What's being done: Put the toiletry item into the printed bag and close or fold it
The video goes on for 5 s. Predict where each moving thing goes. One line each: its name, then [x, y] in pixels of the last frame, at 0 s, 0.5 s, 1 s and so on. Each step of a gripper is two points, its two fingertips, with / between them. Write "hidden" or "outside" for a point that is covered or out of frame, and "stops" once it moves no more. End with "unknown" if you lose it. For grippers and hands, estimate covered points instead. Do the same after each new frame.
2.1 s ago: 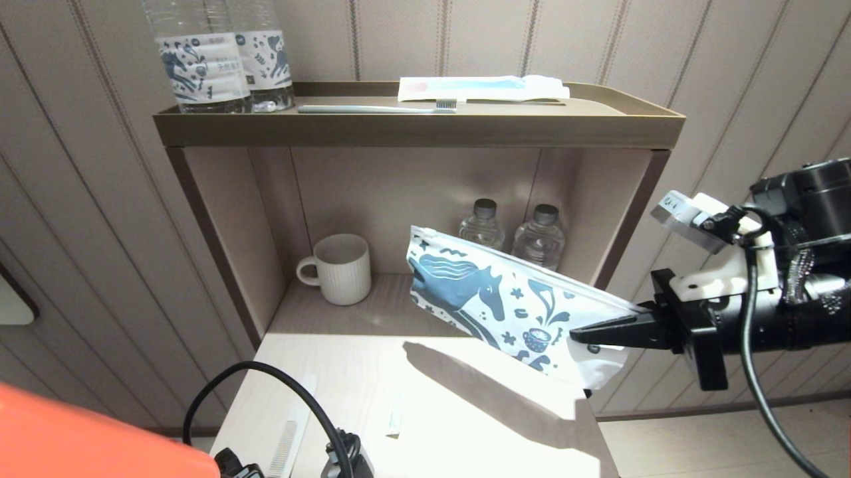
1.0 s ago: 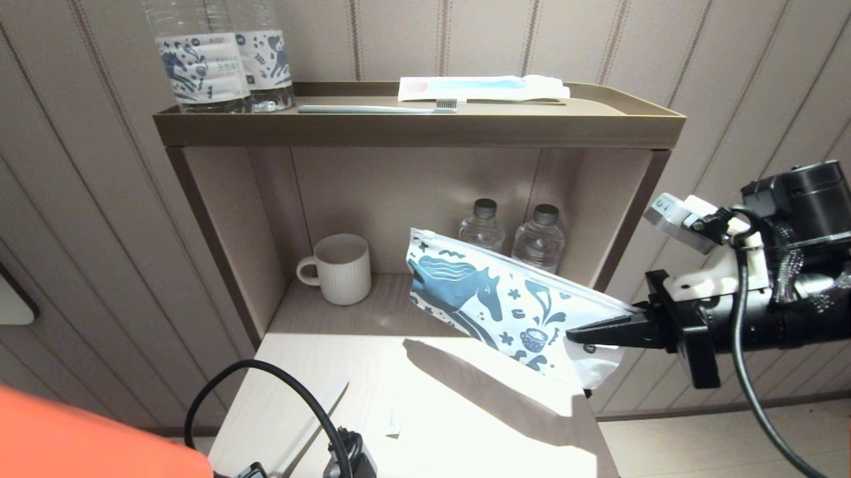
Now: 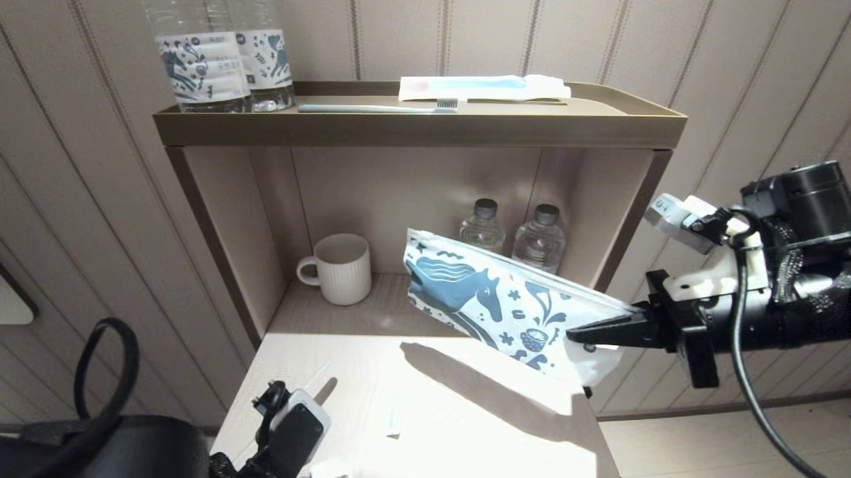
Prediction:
blue and white printed pouch: [515, 311] [505, 307] [490, 316] [473, 333] [471, 343] [464, 356] [458, 371] [448, 377] [433, 375] [431, 390] [419, 395]
white comb: [291, 408] [273, 345] [270, 299] [291, 251] [307, 219] [336, 248] [348, 282] [351, 315] [346, 348] [336, 357] [330, 361]
robot's left gripper: outside [207, 424]/[211, 427] [222, 362]/[226, 364] [239, 313]/[241, 315] [241, 267]/[243, 270] [261, 303]/[262, 306] [271, 346]/[271, 350] [250, 366]/[249, 370] [255, 384]/[254, 388] [255, 374]/[254, 377] [249, 357]/[247, 360]
robot's right gripper: [571, 335]/[571, 333] [558, 337]/[558, 334] [536, 346]/[536, 344] [525, 367]/[526, 364] [530, 373]/[530, 370] [525, 372]/[525, 369] [519, 378]/[520, 374] [510, 389]/[510, 385] [495, 391]/[496, 387] [496, 404]/[497, 400] [487, 407]/[488, 404]

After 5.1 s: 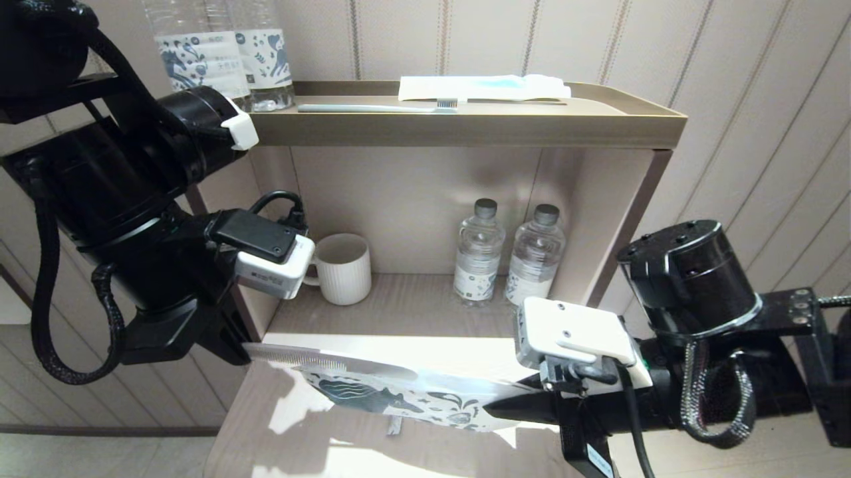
blue and white printed pouch: [418, 396] [401, 393] [398, 389] [403, 382] [403, 375] [407, 370] [405, 368] stops
white comb: [330, 361] [331, 375] [350, 367] [362, 362] [371, 353] [377, 351] [377, 352] [373, 355] stops
robot's left gripper: [250, 358]/[248, 361] [251, 367]/[249, 371] [277, 360]/[276, 363] [290, 353]/[289, 356] [305, 341]/[304, 344] [309, 343]/[308, 346] [306, 346]/[305, 349] [303, 350]/[302, 354] [301, 353]/[300, 356] [303, 356]/[301, 360] [303, 358]/[300, 366]
robot's right gripper: [487, 409]/[487, 405] [477, 407]/[478, 404] [469, 412]/[469, 408] [470, 401]/[470, 398] [467, 394]/[468, 391] [469, 384]/[470, 380] stops

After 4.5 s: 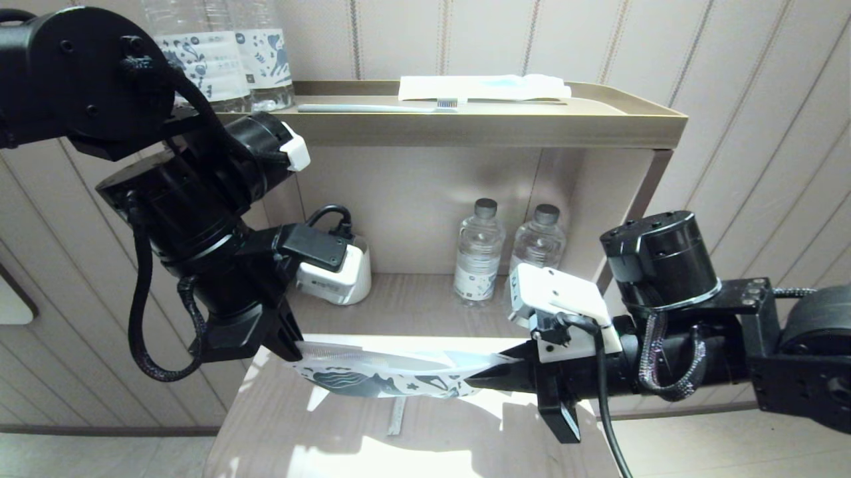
blue and white printed pouch: [403, 366] [405, 362] [407, 358] [410, 353] [412, 353] [410, 356] [410, 356] [413, 350] stops
white comb: [372, 360] [368, 355] [363, 351] [362, 345] [364, 348] [362, 352] [364, 351] [369, 347] [375, 343] [381, 346] [386, 345]
robot's left gripper: [303, 356]/[301, 359] [302, 360]/[301, 364] [316, 325]/[297, 381] [270, 284]/[252, 352] [229, 306]/[218, 358] [266, 328]/[265, 330] [289, 345]/[289, 347] [321, 344]/[320, 346] [289, 340]/[289, 342] [307, 348]/[307, 350] [325, 362]/[324, 365]
robot's right gripper: [465, 380]/[466, 376] [464, 381]/[465, 377] [466, 374]/[466, 371] [479, 354]/[480, 351] [480, 354]/[480, 351] [478, 357]/[478, 354] [476, 357]/[476, 355] [477, 354]/[477, 351] [483, 344]/[483, 342] stops

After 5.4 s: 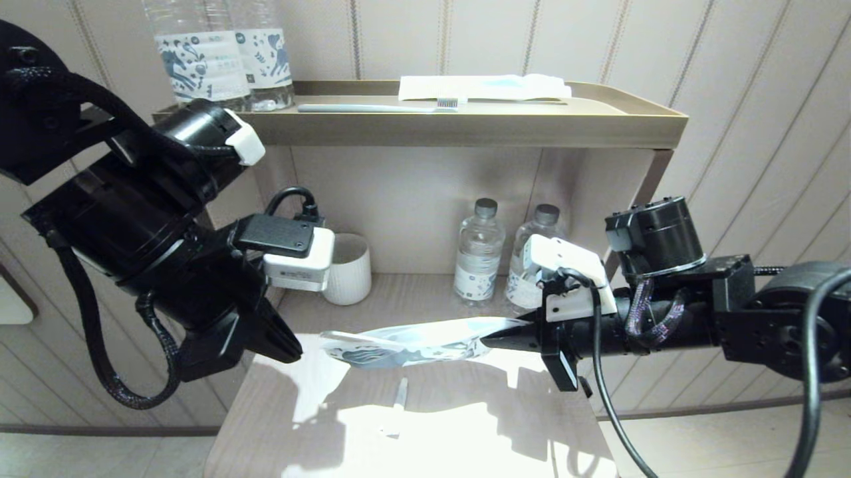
robot's left gripper: [301, 358]/[301, 361] [313, 352]/[312, 354] [335, 358]/[335, 360] [313, 353]/[312, 355] [325, 343]/[324, 345] [318, 353]/[318, 354] [324, 353]/[324, 355] [341, 352]/[340, 354] [360, 348]/[359, 350] [373, 345]/[373, 347] [349, 341]/[349, 343]

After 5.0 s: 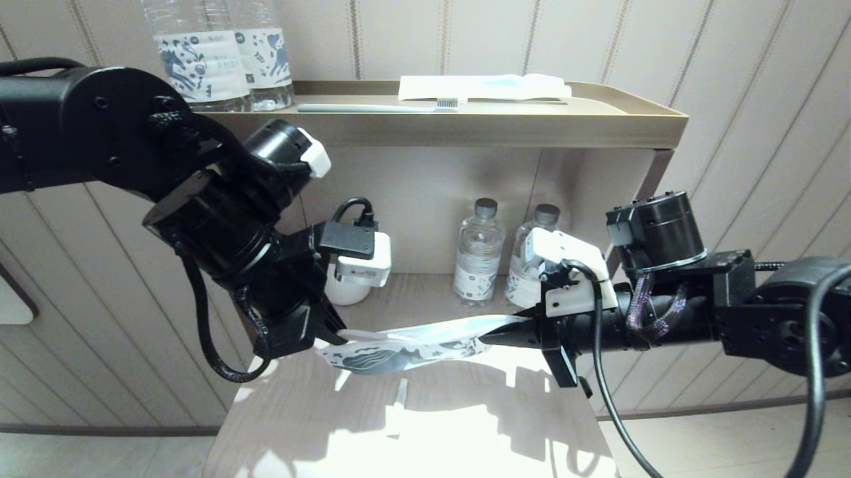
blue and white printed pouch: [414, 345] [412, 345] [413, 345] [416, 342] [416, 344] [418, 343] [421, 340] [423, 337] [424, 334] [428, 325] [429, 332]
white comb: [396, 343] [388, 347] [389, 347] [393, 343] [396, 344] [398, 343] [402, 341] [406, 336] [409, 329] hidden hidden
robot's left gripper: [349, 341]/[349, 343] [324, 308]/[324, 310] [343, 320]/[343, 321] [320, 334]/[320, 336] [326, 336]/[326, 338] [328, 349]/[327, 351] [338, 352]/[338, 354] [349, 353]/[349, 355] [330, 346]/[330, 348] [302, 345]/[303, 346] [287, 351]/[287, 353]
robot's right gripper: [480, 337]/[481, 335] [480, 335]/[481, 332] [481, 335]/[481, 333] [481, 334]/[482, 331] [479, 336]/[479, 334] [484, 331]/[484, 329] [483, 336]/[483, 333] [483, 335]/[483, 333] [484, 335]/[485, 333] [495, 317]/[495, 314] [487, 335]/[488, 333]

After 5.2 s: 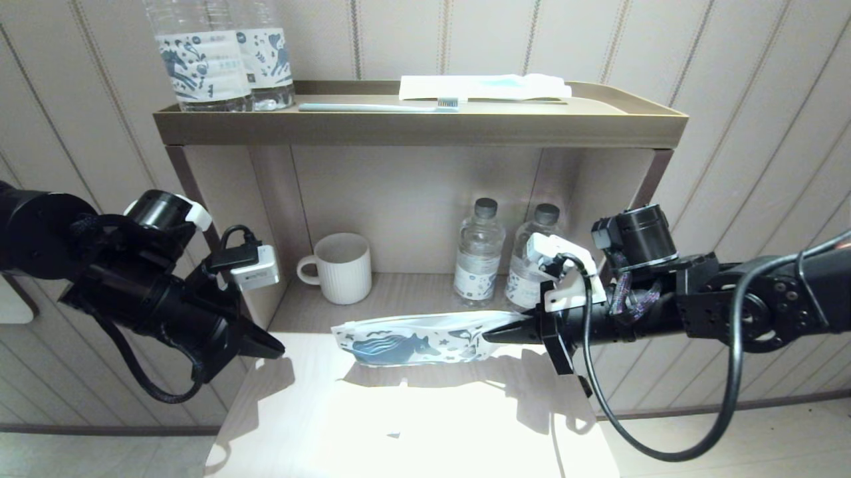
blue and white printed pouch: [429, 339] [430, 336] [429, 335] [412, 356] [390, 379] [377, 391] [373, 394] stops
robot's left gripper: [286, 354]/[286, 355] [312, 381]/[312, 383] [309, 381]/[309, 387] [296, 342]/[299, 388] [298, 340]/[293, 410] [315, 343]/[303, 432] [331, 365]/[316, 462] [331, 374]/[317, 477] [332, 367]/[319, 470] [329, 364]/[318, 466] [328, 363]/[319, 460]
robot's right gripper: [486, 336]/[487, 334] [489, 334]/[490, 332] [493, 331]/[493, 329] [481, 356]/[482, 354] [469, 369]/[469, 367] [457, 387]/[457, 384] stops

